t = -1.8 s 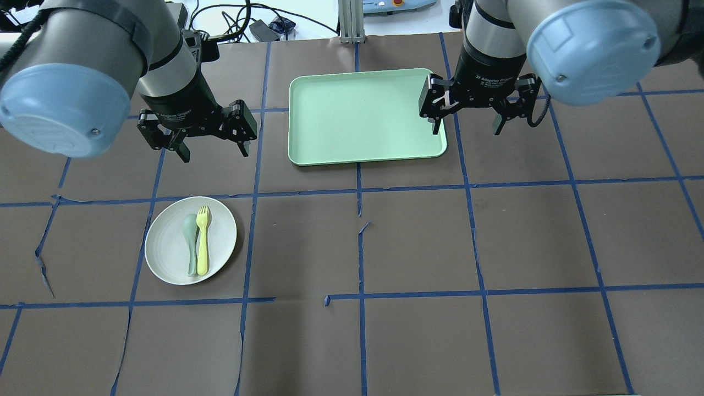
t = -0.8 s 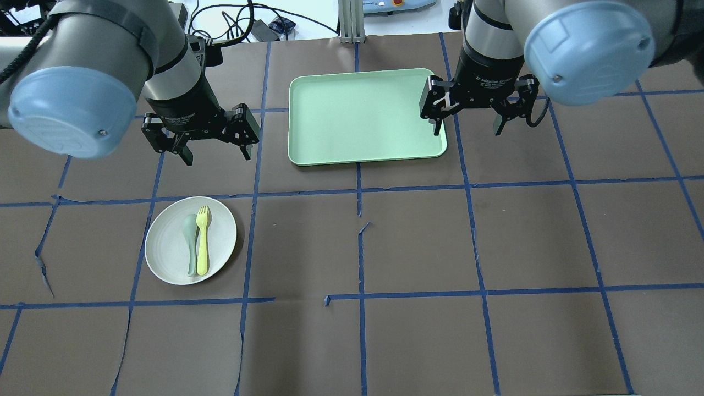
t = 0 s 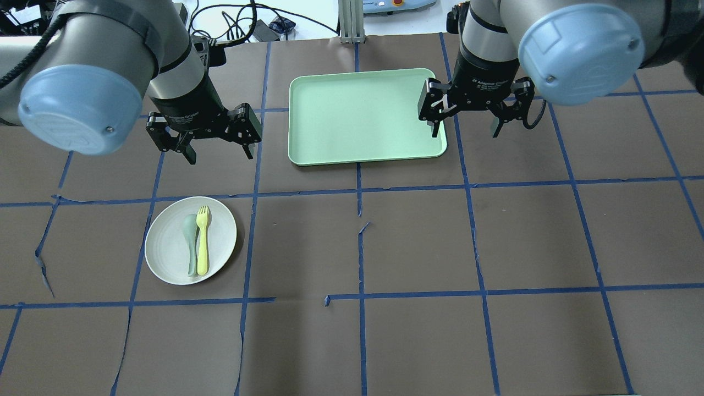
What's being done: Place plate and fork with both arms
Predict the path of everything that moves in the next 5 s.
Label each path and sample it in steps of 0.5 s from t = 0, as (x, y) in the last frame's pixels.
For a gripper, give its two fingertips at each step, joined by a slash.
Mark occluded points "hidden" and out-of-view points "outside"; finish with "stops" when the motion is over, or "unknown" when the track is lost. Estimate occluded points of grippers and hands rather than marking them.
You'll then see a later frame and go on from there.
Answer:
white round plate: (190, 240) (190, 240) (190, 240) (190, 240) (190, 240) (190, 240) (190, 240) (191, 240) (191, 240) (181, 222) (192, 180)
yellow plastic fork: (202, 241) (202, 241) (202, 241) (202, 241) (202, 241) (202, 241) (202, 241) (203, 241) (202, 241) (193, 223) (206, 183)
pale green spoon: (190, 242) (190, 242) (190, 242) (190, 242) (190, 242) (190, 242) (190, 242) (191, 242) (190, 241) (180, 224) (193, 185)
robot's left gripper: (197, 161)/(249, 155) (196, 161)/(248, 156) (195, 164)/(248, 159) (191, 159)/(244, 154) (151, 171)/(201, 162) (117, 207)/(160, 198) (128, 240)/(162, 235) (141, 254)/(167, 250) (151, 253)/(155, 252) (134, 231)/(136, 231) (137, 183)/(139, 183)
robot's right gripper: (437, 133)/(491, 133) (436, 134)/(490, 134) (435, 135)/(489, 136) (436, 142)/(490, 142) (433, 144)/(486, 144) (431, 147)/(482, 146) stops

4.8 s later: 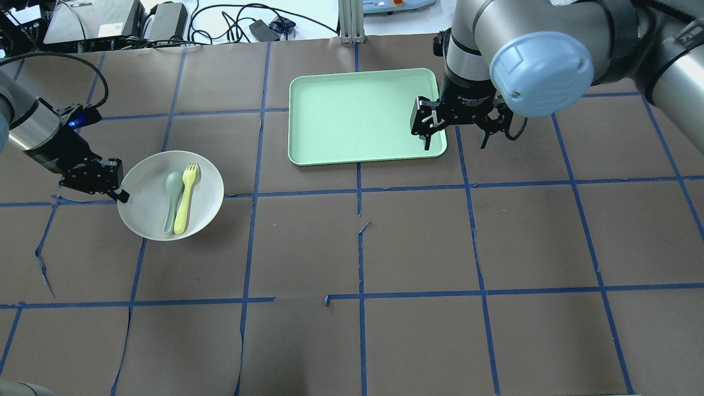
white round plate: (171, 196) (236, 149) (302, 101) (340, 94) (358, 106) (367, 114) stops
yellow plastic fork: (185, 198) (249, 151) (313, 104) (349, 97) (366, 109) (375, 118) stops
pale green spoon: (172, 200) (237, 154) (302, 108) (339, 102) (356, 113) (365, 121) stops
robot's left gripper: (127, 201)/(129, 200) (186, 140)/(188, 140) (264, 104)/(266, 104) (310, 104)/(312, 103) (321, 114)/(322, 114) (329, 119)/(330, 119) (322, 117)/(339, 113) (265, 108)/(302, 105) (204, 107)/(250, 106) (184, 117)/(232, 115) (186, 126)/(233, 124)
robot's right gripper: (429, 146)/(479, 145) (430, 146)/(480, 145) (435, 145)/(485, 142) (436, 146)/(486, 143) (435, 145)/(485, 142) (435, 144)/(485, 141) (434, 139)/(484, 136) (423, 114)/(470, 112) (410, 87)/(450, 88) (398, 97)/(420, 97) (387, 113)/(404, 112)

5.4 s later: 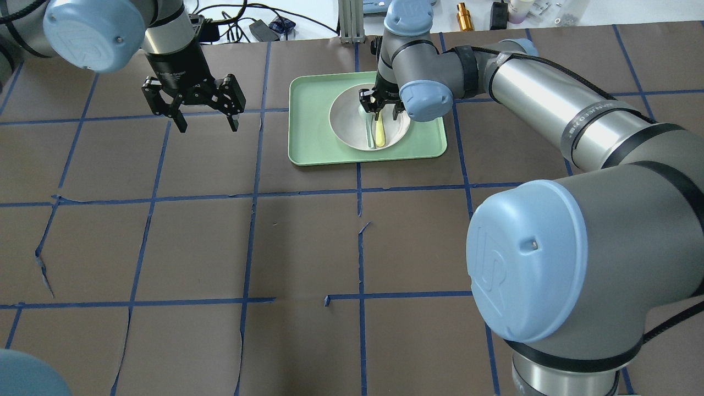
yellow plastic fork: (378, 120) (378, 120) (379, 119) (381, 108) (384, 96) (402, 93) (419, 107) (418, 114) stops
robot's right gripper: (379, 116)/(395, 116) (376, 120)/(393, 120) (377, 123)/(393, 122) (381, 121)/(388, 121) (381, 100)/(387, 100) (404, 92)/(410, 91) (416, 109)/(422, 109) (410, 111)/(431, 110) (422, 99)/(461, 96) (442, 96)/(491, 92) (445, 109)/(501, 106)

